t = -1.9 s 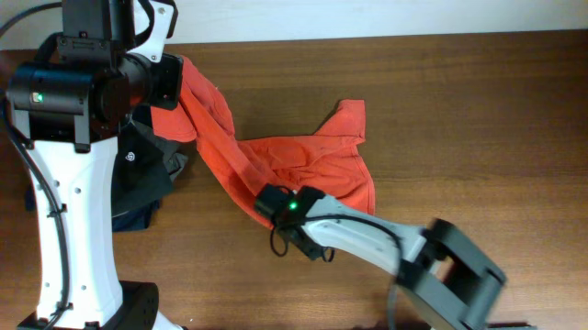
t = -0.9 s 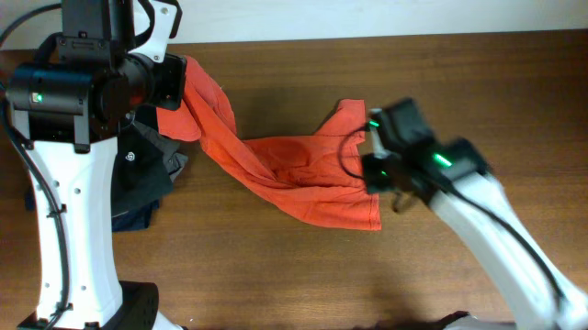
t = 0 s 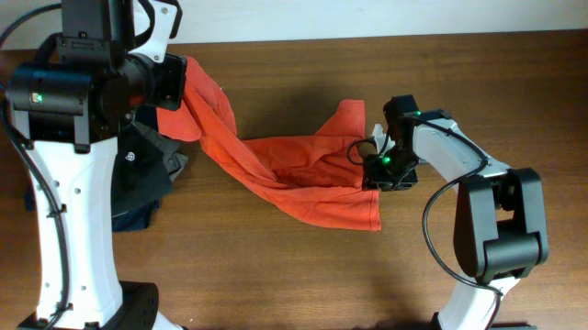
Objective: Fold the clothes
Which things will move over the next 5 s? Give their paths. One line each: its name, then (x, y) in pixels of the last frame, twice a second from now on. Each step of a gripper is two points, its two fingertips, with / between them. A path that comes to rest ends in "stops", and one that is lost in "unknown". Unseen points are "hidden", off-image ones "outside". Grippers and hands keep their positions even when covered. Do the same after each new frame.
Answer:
orange-red T-shirt: (279, 162) (279, 162) (272, 150) (336, 149) (361, 197) (390, 188) (403, 187) (410, 192) (409, 190) (409, 190) (390, 176)
robot's left gripper: (167, 71)/(167, 71) (167, 71)/(167, 71) (167, 70)/(167, 70) (159, 75)/(159, 75) (163, 105)/(163, 105) (220, 95)/(224, 95) (231, 110)/(253, 114) (298, 145)/(316, 156) (279, 139)/(296, 148) (289, 156)/(289, 156) (257, 95)/(257, 95)
robot's right gripper: (363, 188)/(381, 189) (372, 195)/(373, 195) (404, 160)/(405, 160) (549, 146)/(549, 146) outside (574, 108)/(575, 108) (563, 96)/(563, 96) (563, 96)/(564, 96) (563, 96)/(564, 96) (563, 96)/(564, 96) (567, 100)/(568, 100)

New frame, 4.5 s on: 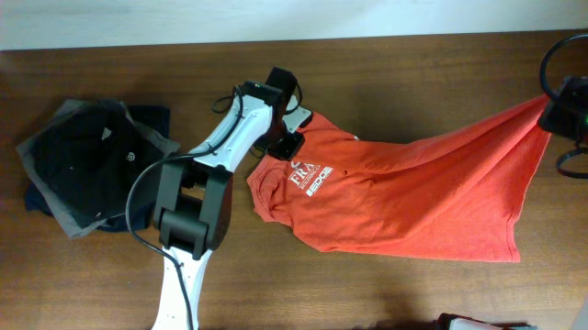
orange-red T-shirt: (409, 190) (390, 176) (366, 167) (354, 170) (352, 179) (341, 188) (336, 191) (336, 191) (344, 191) (377, 191) (379, 191)
robot's left gripper: (289, 156)/(289, 156) (257, 95)/(257, 95) (179, 53)/(179, 53) (86, 145)/(86, 145) (169, 39)/(169, 39) (238, 28)/(254, 33) (202, 44)/(232, 52) (176, 45)/(214, 56) (176, 37)/(215, 48) (176, 41)/(215, 52) (203, 104)/(234, 109)
robot's right gripper: (563, 96)/(564, 96) (567, 100)/(568, 100) (586, 135)/(586, 136) outside outside (489, 60)/(500, 64) (508, 93)/(531, 103) (473, 148)/(474, 148) (447, 177)/(447, 178) (518, 192)/(523, 196) (545, 118)/(559, 130)

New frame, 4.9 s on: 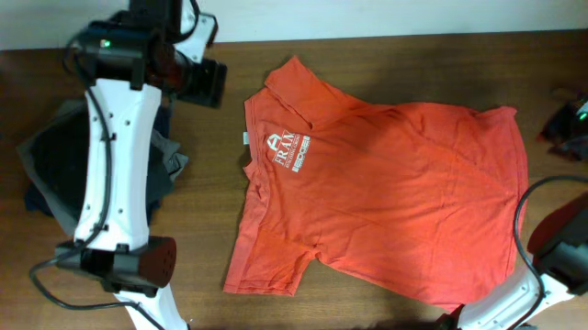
orange-red T-shirt: (379, 191) (379, 191) (378, 191) (373, 190) (356, 189) (356, 189) (356, 189) (346, 186) (331, 181) (333, 170) (348, 167)
robot's left gripper: (190, 89)/(225, 96) (229, 157)/(254, 160) (244, 167)/(258, 166) (223, 154)/(223, 154) (188, 151)/(212, 152) (226, 135)/(226, 135) (257, 139)/(257, 139) (242, 121)/(242, 121) (210, 120)/(210, 120) (197, 115)/(210, 116) (180, 81)/(200, 83)
robot's right gripper: (537, 133)/(550, 145) (512, 100)/(531, 112) (480, 106)/(500, 114) (483, 111)/(504, 119) (462, 142)/(485, 152) (447, 205)/(447, 205) (438, 208)/(438, 209) (437, 204)/(439, 205) (443, 191)/(446, 193) (452, 161)/(453, 161) (483, 137)/(495, 146)

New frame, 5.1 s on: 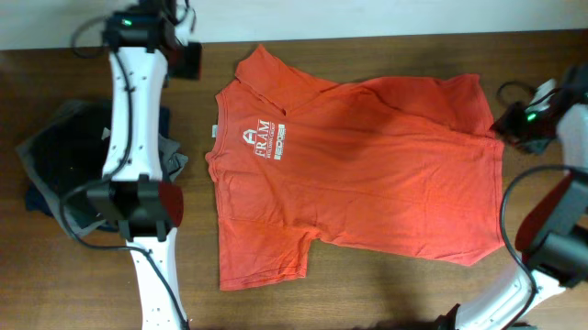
robot's left gripper: (168, 61)/(193, 63) (73, 24)/(127, 28) (14, 79)/(84, 80) (83, 98)/(138, 98) (83, 93)/(138, 93) (82, 91)/(138, 91) (85, 89)/(141, 89) (123, 155)/(178, 149) (192, 247)/(226, 235) (213, 285)/(237, 271) (223, 286)/(231, 279)
robot's right gripper: (494, 123)/(507, 133) (568, 86)/outside (539, 168)/(576, 196) (485, 224)/(509, 248) (480, 250)/(490, 267) (484, 261)/(485, 264) (500, 234)/(512, 251) (486, 235)/(498, 254) (477, 227)/(490, 248) stops

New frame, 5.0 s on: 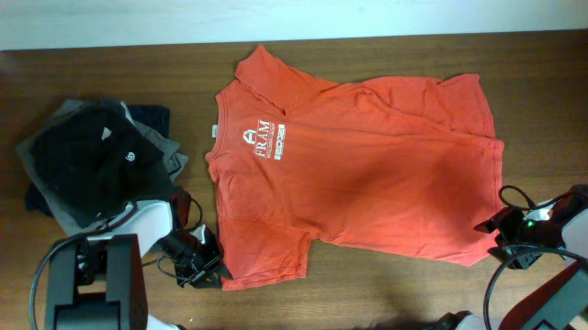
orange-red T-shirt: (352, 167) (355, 163) (359, 157) (359, 156) (358, 153) (356, 149) stops
robot's left gripper: (223, 286)/(231, 279) (226, 248)/(226, 248) (215, 184)/(215, 184) stops
robot's right gripper: (476, 228)/(489, 249) (476, 228)/(489, 249) (482, 229)/(497, 254) (468, 256)/(473, 268) (476, 258)/(476, 258) (481, 215)/(482, 216) (481, 223)/(488, 235) (482, 222)/(488, 233) (484, 223)/(488, 229) (482, 224)/(482, 224) (491, 217)/(491, 217)

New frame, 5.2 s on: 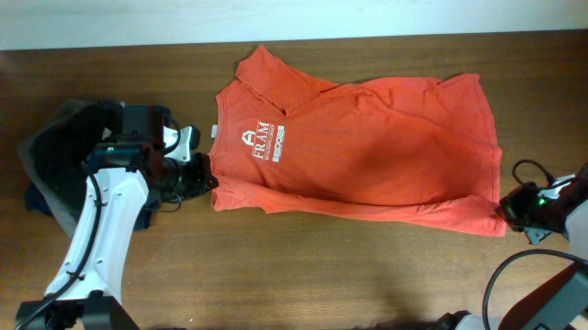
orange-red T-shirt: (356, 147) (356, 139) (356, 135) (355, 136) (354, 137) (354, 137) (354, 137) (354, 137) (354, 137) (354, 145) (354, 166)
robot's left gripper: (215, 183)/(215, 183) (203, 148)/(203, 148) (195, 145)/(195, 145) (206, 143)/(206, 143) (195, 141)/(214, 139) (200, 148)/(219, 147) (220, 167)/(244, 168) (199, 172)/(226, 171) (203, 180)/(224, 179) (214, 193)/(214, 193) (196, 215)/(196, 215)
robot's right gripper: (498, 209)/(498, 209) (510, 193)/(510, 193) (515, 179)/(515, 179) (513, 162)/(513, 162) (498, 148)/(513, 166) (483, 169)/(497, 188) (478, 184)/(498, 208) (479, 192)/(488, 204) (484, 205)/(485, 205) (485, 214)/(486, 214) (507, 238)/(511, 244)

